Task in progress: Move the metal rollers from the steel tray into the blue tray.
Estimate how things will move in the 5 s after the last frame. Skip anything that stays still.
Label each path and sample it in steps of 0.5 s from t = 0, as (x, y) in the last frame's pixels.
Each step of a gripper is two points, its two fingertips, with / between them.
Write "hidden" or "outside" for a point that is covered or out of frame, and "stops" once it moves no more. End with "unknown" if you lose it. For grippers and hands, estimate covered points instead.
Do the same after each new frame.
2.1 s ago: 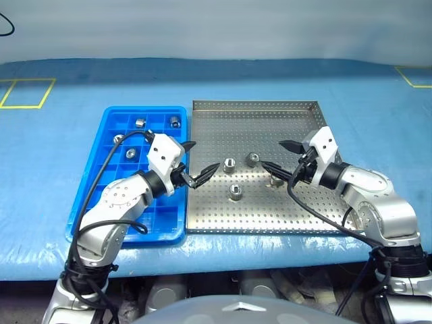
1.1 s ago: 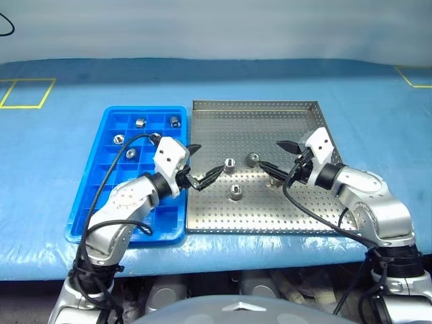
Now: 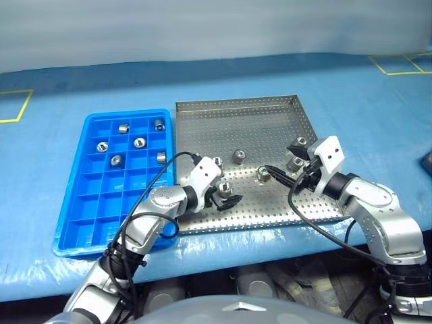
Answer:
metal roller: (225, 190) (225, 189) (225, 188) (225, 188) (162, 166) (115, 165) hidden hidden (102, 179) (83, 192) (80, 194)
metal roller: (217, 165) (217, 165) (217, 165) (217, 165) (233, 166) (235, 166) (236, 167) (236, 167) (227, 166) (211, 165) (209, 165)
metal roller: (238, 157) (238, 157) (238, 157) (238, 157) hidden hidden hidden (260, 162) (249, 159) (232, 155) (229, 155)
metal roller: (264, 173) (264, 173) (264, 173) (264, 173) hidden hidden hidden hidden hidden (257, 171) (254, 170)
metal roller: (295, 164) (295, 164) (295, 164) (295, 164) (307, 169) hidden hidden hidden (307, 169) (287, 161) (284, 159)
metal roller: (299, 144) (299, 144) (299, 144) (299, 144) (312, 150) (323, 156) (325, 156) (325, 156) (312, 150) (290, 140) (287, 139)
left gripper: (221, 176)/(243, 196) (222, 178)/(240, 196) (224, 179)/(238, 194) (226, 181)/(236, 192) (159, 159)/(172, 168) (111, 159)/(124, 164) (120, 148)/(136, 152) (149, 129)/(171, 134) (194, 133)/(216, 143) (209, 155)/(229, 167) (211, 159)/(221, 164)
right gripper: (286, 147)/(265, 165) (286, 145)/(264, 163) (286, 143)/(264, 161) (286, 140)/(264, 159) (251, 153)/(236, 177) (228, 162)/(218, 188) (230, 160)/(219, 185) (237, 156)/(225, 180) (256, 151)/(240, 175) (277, 149)/(257, 172) (267, 150)/(248, 176)

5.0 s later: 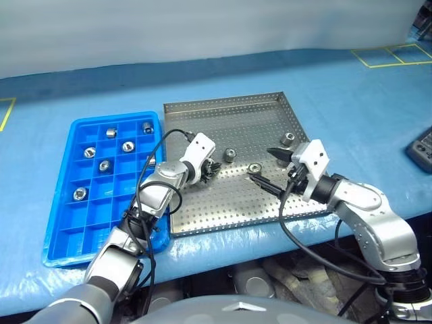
metal roller: (80, 194) (82, 192) (82, 192) (103, 179) (119, 168) (120, 167) (116, 169) (96, 181) (70, 200) (61, 209) (61, 209)
metal roller: (209, 165) (200, 158) (172, 157) (125, 190) (89, 216) (93, 213) hidden hidden (63, 256) (56, 265) (56, 265)
metal roller: (229, 155) (231, 155) (232, 155) hidden hidden hidden hidden (244, 158) hidden hidden (214, 153)
metal roller: (254, 170) (256, 170) (257, 171) hidden hidden hidden hidden (268, 176) (247, 169) (240, 166) (240, 166)
metal roller: (284, 159) hidden hidden hidden hidden hidden hidden (301, 168) (275, 157) (266, 153) (267, 153)
metal roller: (287, 139) (289, 139) (290, 140) (312, 151) (330, 159) (330, 159) (325, 157) (305, 147) (277, 136) (267, 133) (267, 133)
left gripper: (211, 159)/(221, 164) (204, 150)/(215, 157) (177, 145)/(190, 155) (126, 179)/(142, 185) (86, 206)/(104, 208) (87, 195)/(111, 197) (122, 163)/(153, 170) (201, 134)/(225, 150) (219, 141)/(239, 160) (215, 144)/(234, 161) (212, 143)/(228, 157)
right gripper: (267, 150)/(248, 176) (255, 159)/(239, 182) (248, 165)/(234, 188) (233, 167)/(223, 192) (220, 168)/(214, 196) (221, 168)/(214, 196) (234, 165)/(225, 192) (261, 163)/(245, 189) (271, 167)/(252, 191) (271, 165)/(252, 189) (269, 163)/(250, 188)

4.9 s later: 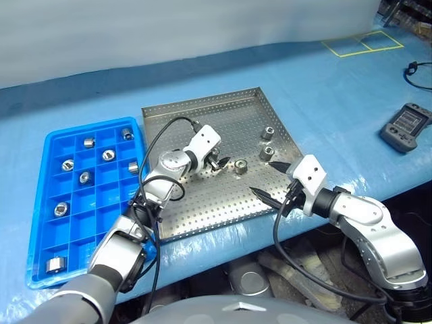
metal roller: (61, 209) (61, 209) (61, 209) (62, 209) (68, 204) (94, 186) (115, 171) (111, 173) (107, 176) (101, 180) (96, 182)
metal roller: (56, 265) (56, 265) (56, 265) (56, 264) (57, 263) hidden hidden hidden hidden (87, 227) (83, 232)
metal roller: (214, 153) (212, 153) (210, 153) (204, 151) (181, 146) (145, 169) (116, 188) (118, 190) (120, 192) (120, 196) (116, 198)
metal roller: (240, 166) (240, 166) (240, 166) (241, 166) (242, 166) hidden hidden hidden hidden (275, 176) (271, 175)
metal roller: (267, 133) (267, 133) (267, 133) (268, 133) (275, 136) (303, 147) (325, 157) (321, 154) (317, 152) (311, 148) (305, 146)
left gripper: (212, 142)/(230, 158) (212, 148)/(221, 155) (211, 148)/(219, 155) (207, 146)/(216, 152) (187, 140)/(196, 144) (147, 162)/(160, 166) (115, 179)/(131, 182) (147, 166)/(166, 176) (179, 153)/(201, 169) (207, 142)/(231, 164) (213, 146)/(236, 169)
right gripper: (269, 163)/(250, 188) (269, 163)/(250, 188) (268, 164)/(249, 188) (266, 162)/(247, 186) (257, 163)/(241, 189) (237, 163)/(225, 190) (221, 163)/(213, 192) (239, 159)/(227, 185) (257, 156)/(241, 179) (275, 155)/(254, 175) (279, 163)/(259, 180)

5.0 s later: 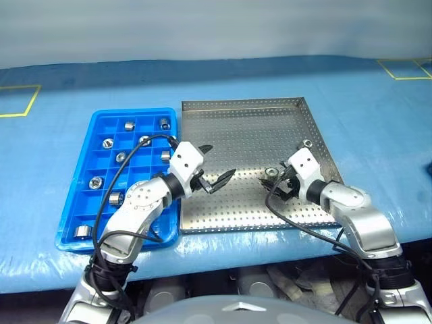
metal roller: (96, 182) (97, 182) (95, 183) (108, 175) (118, 168) (121, 165) (119, 166) (112, 171) (96, 181) (85, 189) (84, 191)
metal roller: (83, 232) (84, 231) (82, 232) (94, 223) (101, 213) (103, 210) (102, 210) hidden (76, 237) (73, 241) (71, 243)
metal roller: (116, 198) (117, 198) (115, 199) (127, 192) (135, 186) (137, 184) (135, 185) (128, 189) (115, 198) (105, 205) (104, 206)
metal roller: (271, 175) (273, 174) (267, 169) (201, 153) (164, 155) (157, 162) (157, 164) (156, 171) hidden hidden (126, 187)
metal roller: hidden hidden hidden (319, 178) (323, 181) (326, 184) (324, 183) (316, 178) (300, 168) (288, 161) (287, 161)
metal roller: (305, 146) (306, 146) (304, 145) (319, 154) (331, 161) (334, 164) (332, 163) (323, 157) (304, 147) (292, 141) (289, 140)
left gripper: (213, 146)/(236, 169) (211, 148)/(234, 171) (207, 148)/(230, 171) (122, 165)/(156, 180) (86, 179)/(125, 189) (89, 179)/(129, 188) (100, 169)/(139, 179) (132, 156)/(167, 171) (189, 144)/(214, 165) (212, 141)/(233, 165) (208, 144)/(229, 167)
right gripper: (279, 163)/(259, 180) (273, 166)/(263, 174) (269, 162)/(258, 170) (199, 145)/(192, 158) (161, 146)/(154, 160) (154, 154)/(148, 168) (162, 140)/(153, 156) (203, 130)/(188, 147) (276, 145)/(258, 155) (308, 148)/(286, 156) (302, 146)/(279, 155)

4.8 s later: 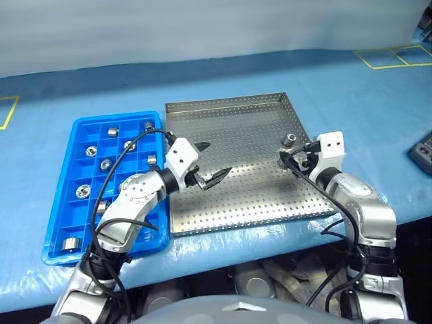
metal roller: (83, 191) (84, 190) (87, 189) hidden hidden (121, 166) (121, 166) (120, 166) (116, 169) (105, 176) (97, 181)
metal roller: (71, 244) (72, 242) (74, 240) hidden hidden (103, 212) (103, 212) (102, 213) hidden hidden (82, 231)
metal roller: (103, 207) (105, 206) (107, 204) (117, 198) (129, 190) (136, 185) (136, 185) (135, 185) (134, 186) hidden hidden
metal roller: (126, 187) hidden hidden hidden (151, 175) (159, 171) (159, 171) (157, 171) (157, 171) hidden hidden
metal roller: (286, 161) (290, 161) (290, 161) (244, 160) (201, 164) (184, 173) (180, 177) (179, 181) (174, 190) (170, 192) hidden
metal roller: (289, 140) (290, 140) (293, 142) (306, 147) (322, 155) (332, 161) (332, 161) (331, 161) (330, 161) hidden (306, 146)
left gripper: (210, 144)/(232, 167) (205, 144)/(226, 167) (204, 143)/(225, 167) (158, 155)/(185, 175) (113, 179)/(146, 194) (100, 199)/(135, 209) (105, 192)/(141, 202) (110, 185)/(145, 197) (142, 158)/(174, 174) (202, 126)/(228, 147) (227, 132)/(250, 156)
right gripper: (305, 145)/(281, 153) (298, 148)/(276, 158) (294, 151)/(278, 159) (243, 152)/(232, 163) (197, 156)/(189, 170) (182, 166)/(174, 181) (177, 170)/(170, 186) (180, 160)/(171, 179) (229, 138)/(212, 155) (304, 128)/(281, 135) (317, 137)/(293, 141)

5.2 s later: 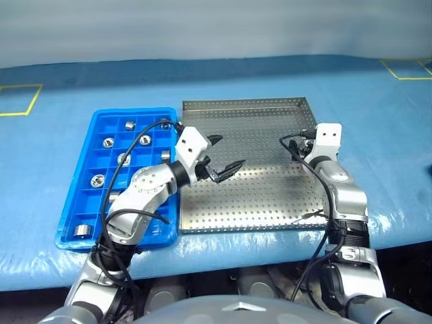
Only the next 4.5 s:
metal roller: (98, 180) (99, 180) (99, 180) (100, 180) (119, 168) (126, 163) (127, 162) (128, 161) (109, 173) (81, 192)
metal roller: (82, 230) (84, 229) (84, 229) hidden (104, 211) (106, 207) (106, 206) (107, 205) hidden (70, 244)
metal roller: (116, 198) (117, 196) (117, 196) hidden (138, 184) (141, 182) (141, 181) (142, 180) hidden (102, 207)
metal roller: hidden hidden hidden hidden (161, 171) (163, 169) (164, 168) (164, 167) hidden (124, 188)
metal roller: hidden hidden hidden (162, 196) hidden hidden hidden hidden (173, 190) hidden
metal roller: (306, 146) (304, 146) (300, 145) (246, 141) (183, 171) (163, 192) (156, 201) (153, 210) (144, 215) hidden
left gripper: (223, 137)/(246, 160) (218, 137)/(241, 161) (217, 137)/(240, 160) (172, 147)/(197, 169) (87, 199)/(123, 211) (74, 217)/(113, 225) (82, 207)/(121, 214) (94, 194)/(132, 202) (164, 121)/(195, 137) (192, 119)/(217, 138)
right gripper: (315, 137)/(291, 141) (307, 138)/(289, 142) (303, 139)/(289, 143) (245, 134)/(232, 142) (175, 164)/(169, 180) (153, 187)/(150, 204) (147, 180)/(142, 200) (146, 163)/(136, 190) (254, 119)/(232, 137) (296, 140)/(269, 154)

